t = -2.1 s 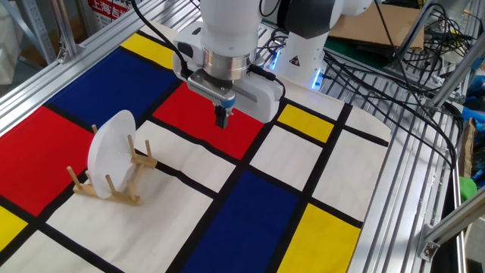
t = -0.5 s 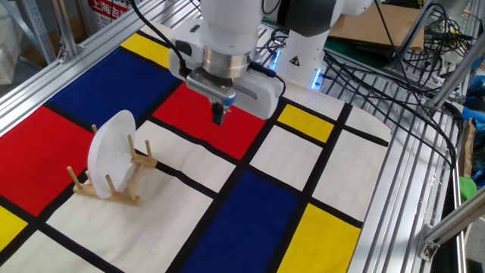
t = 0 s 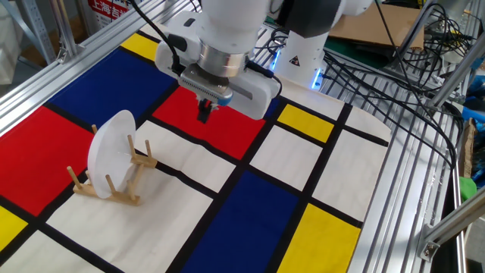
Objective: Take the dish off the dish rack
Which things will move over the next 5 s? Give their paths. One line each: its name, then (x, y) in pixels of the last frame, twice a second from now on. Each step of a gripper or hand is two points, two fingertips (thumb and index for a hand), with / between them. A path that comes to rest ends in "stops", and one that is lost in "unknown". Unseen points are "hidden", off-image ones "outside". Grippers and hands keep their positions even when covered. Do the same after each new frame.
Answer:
gripper: (204, 120)/(204, 120) (182, 124)/(182, 124) (164, 119)/(164, 119) (164, 116)/(164, 116) (164, 117)/(164, 117) (165, 115)/(165, 115) (164, 113)/(164, 113) (162, 113)/(162, 113) (154, 115)/(154, 115) (132, 114)/(132, 114) (123, 117)/(123, 117)

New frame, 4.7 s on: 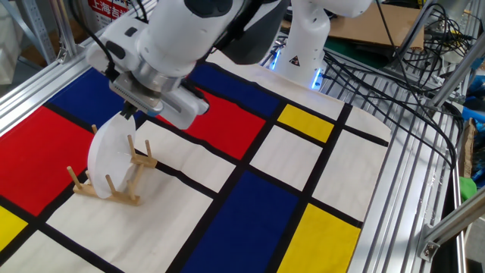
gripper: (127, 115)/(127, 115) (122, 119)/(122, 119) (121, 120)/(121, 120) (121, 120)/(121, 120) (121, 120)/(121, 120) (100, 110)/(136, 133) (97, 114)/(133, 136) (97, 119)/(132, 140) (92, 120)/(128, 141) stops

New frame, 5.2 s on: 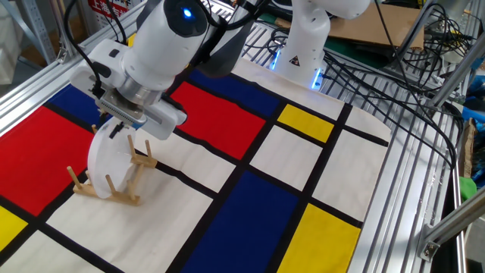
white plate: (112, 154) (112, 154) (112, 154) (111, 150) (106, 138) (106, 129) (122, 128) (144, 133) (174, 148) (196, 163) (205, 174)
yellow and green screwdriver: hidden hidden (480, 89) (464, 88) hidden (436, 74) stops
human hand: outside outside outside (450, 89)/(452, 80) (430, 80)/(432, 73) outside outside outside outside outside outside
gripper: (89, 122)/(124, 143) (89, 122)/(124, 143) (89, 122)/(124, 143) (102, 127)/(102, 127) (89, 105)/(89, 106) (86, 94)/(87, 95) (97, 92)/(98, 92) (119, 96)/(120, 97) (155, 114)/(156, 115) (170, 124)/(171, 125) (187, 141)/(188, 142)

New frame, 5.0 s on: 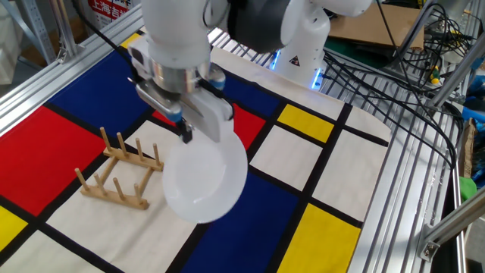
white plate: (205, 174) (215, 186) (223, 197) (226, 202) (227, 201) (226, 196) (225, 191) (233, 200) (238, 207) (238, 214) (238, 220)
gripper: (185, 138)/(185, 139) (192, 146)/(192, 147) (204, 159)/(204, 160) (208, 167)/(209, 167) (209, 168)/(209, 169) (205, 166)/(205, 166) (206, 163)/(207, 164) (210, 168)/(210, 169) (215, 179)/(216, 179) (217, 194)/(218, 194) (214, 195)/(215, 196)

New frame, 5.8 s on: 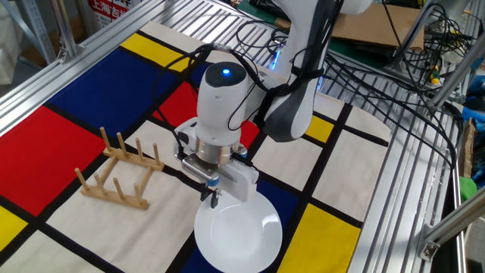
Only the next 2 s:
gripper: (210, 203)/(211, 203) (210, 203)/(211, 203) (203, 198)/(218, 208) (196, 186)/(224, 205) (196, 178)/(223, 195)

